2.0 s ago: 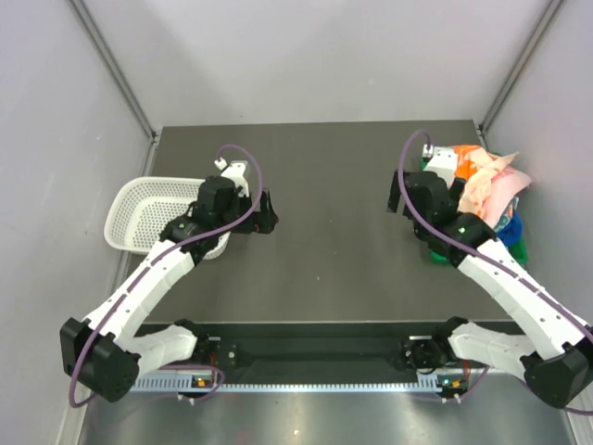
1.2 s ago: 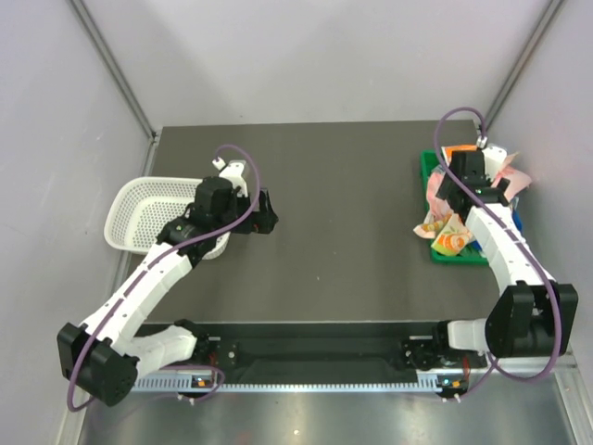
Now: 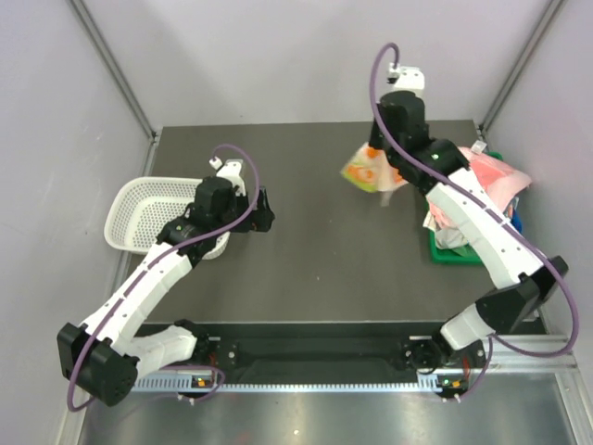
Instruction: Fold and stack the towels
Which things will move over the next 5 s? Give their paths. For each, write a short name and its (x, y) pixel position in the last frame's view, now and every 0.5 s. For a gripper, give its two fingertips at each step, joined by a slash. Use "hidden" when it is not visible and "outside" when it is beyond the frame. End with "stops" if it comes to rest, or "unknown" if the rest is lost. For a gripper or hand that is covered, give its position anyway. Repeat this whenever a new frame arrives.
orange fox-print towel: (378, 169) (313, 223) (318, 250) (323, 254) (330, 259) (329, 261) (329, 261) (329, 259) (330, 253) (323, 233) (325, 219)
robot's left gripper: (242, 215)/(273, 216) (231, 209)/(263, 206) (259, 234)/(278, 228) (286, 233)/(299, 227) (292, 240)/(292, 240) (276, 272)/(276, 272) (275, 249)/(292, 247) (287, 249)/(298, 249) (293, 250)/(293, 250) (288, 237)/(288, 237) (277, 168)/(277, 168)
robot's right gripper: (378, 126)/(378, 126) (345, 225)/(345, 225) (336, 275)/(339, 274) (341, 270)/(355, 266) (353, 246)/(368, 244) (337, 244)/(350, 242) (319, 263)/(330, 259) (314, 307)/(327, 298) (320, 313)/(323, 310) (336, 273)/(336, 273) (356, 212)/(356, 212)

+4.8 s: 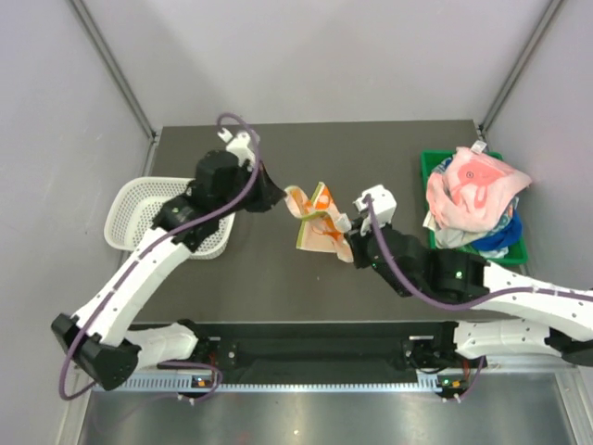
orange fox-print towel: (322, 222) (332, 211) (343, 207) (343, 207) (343, 215) (343, 221) stops
robot's left gripper: (284, 194)/(284, 194) (267, 149)/(267, 149) (293, 131)/(293, 131) (292, 139)/(292, 139) (302, 201)/(302, 201) (301, 227)/(301, 227) (300, 237)/(300, 237) (300, 238)/(300, 238) (300, 237)/(300, 237) (300, 238)/(300, 238) (302, 233)/(302, 233)
robot's right gripper: (348, 232)/(348, 232) (372, 181)/(372, 181) (388, 138)/(388, 138) (363, 133)/(363, 133) (374, 200)/(374, 200) (373, 228)/(387, 229) (374, 248)/(380, 249) (378, 245)/(385, 246) (374, 240)/(380, 241) (375, 243)/(379, 243) (379, 234)/(379, 234)

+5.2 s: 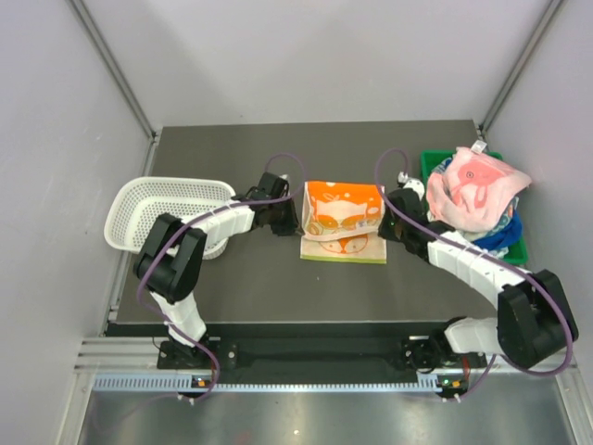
robot's left gripper: (303, 233)/(303, 233) (303, 236)/(303, 236) (301, 249)/(301, 249) (301, 251)/(301, 251) (297, 258)/(303, 256) (296, 229)/(305, 226) (310, 200)/(315, 199) (307, 196)/(311, 195) (304, 195)/(310, 194) (299, 195)/(306, 194) (299, 193)/(306, 192)
robot's right gripper: (382, 227)/(382, 227) (387, 232)/(387, 232) (388, 249)/(388, 249) (387, 251)/(387, 251) (385, 257)/(388, 258) (380, 229)/(390, 231) (371, 205)/(378, 207) (377, 205)/(383, 206) (381, 202)/(391, 203) (377, 193)/(388, 194) (373, 193)/(383, 194)

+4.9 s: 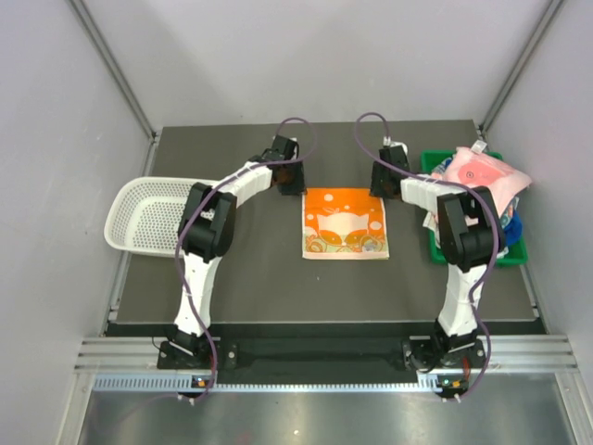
orange fox-print towel: (345, 224) (345, 224) (337, 220) (322, 218) (321, 216) (322, 223) (321, 232) stops
robot's left gripper: (298, 194)/(305, 193) (302, 190)/(306, 190) (298, 186)/(298, 186) (286, 183)/(286, 183) (283, 180)/(283, 180) (282, 197)/(282, 197) (278, 221)/(278, 221) (279, 227)/(279, 227) (275, 232)/(280, 230) (283, 217)/(286, 216) (283, 238)/(284, 238)
robot's right gripper: (373, 192)/(384, 193) (374, 191)/(379, 191) (370, 192)/(370, 192) (358, 188)/(358, 188) (360, 181)/(360, 181) (362, 202)/(362, 202) (358, 225)/(358, 225) (361, 231)/(361, 231) (360, 235)/(366, 235) (356, 230)/(362, 230) (356, 250)/(359, 250)

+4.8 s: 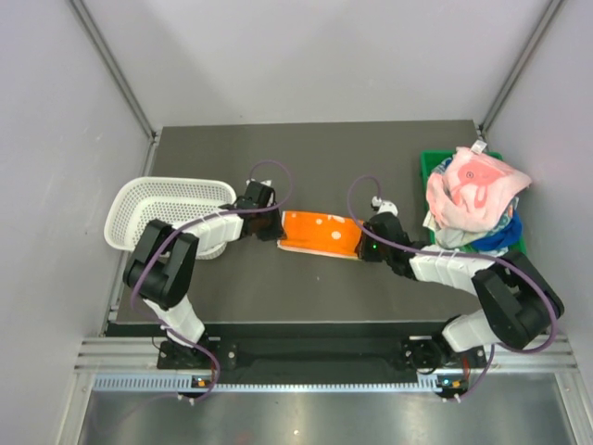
orange fox-print towel: (322, 235) (322, 236) (320, 237) (320, 237) (321, 237) (322, 236) (319, 236) (309, 233) (300, 231) (240, 205) (221, 206)
robot's left gripper: (283, 236)/(285, 236) (283, 239)/(283, 239) (281, 238)/(281, 237) (287, 225)/(289, 224) (281, 224)/(289, 222) (271, 232)/(288, 229) (275, 240)/(290, 237) (292, 241)/(293, 240) (267, 228)/(267, 228) (210, 197)/(210, 197) (178, 207)/(178, 207)
robot's right gripper: (357, 249)/(360, 249) (358, 251)/(359, 251) (358, 245)/(360, 245) (338, 227)/(338, 227) (351, 226)/(351, 226) (354, 225)/(354, 225) (352, 225)/(353, 225) (350, 224)/(352, 224) (349, 222)/(351, 222) stops

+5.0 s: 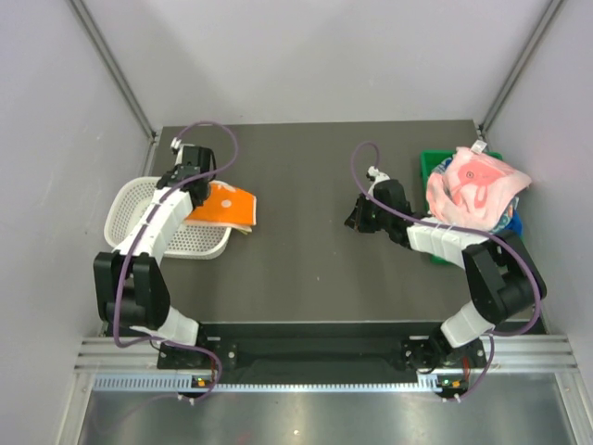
orange fox-print towel: (220, 206) (196, 209) (183, 214) stops
robot's left gripper: (176, 205)/(176, 205) (160, 207)/(160, 207) (149, 219)/(151, 219) (132, 212)/(160, 208) (176, 198)/(206, 189) (247, 202)/(279, 203) (295, 222)/(325, 231) (299, 226)/(328, 236) (300, 228)/(329, 238) (296, 224)/(325, 234) (294, 223)/(324, 232)
robot's right gripper: (345, 223)/(347, 223) (346, 225)/(347, 225) (346, 225)/(347, 225) (346, 224)/(348, 224) (349, 221)/(351, 221) (362, 211)/(364, 211) (449, 168)/(452, 169) (468, 185)/(476, 188) (467, 192)/(467, 192) (449, 167)/(449, 167) (446, 191)/(462, 196)

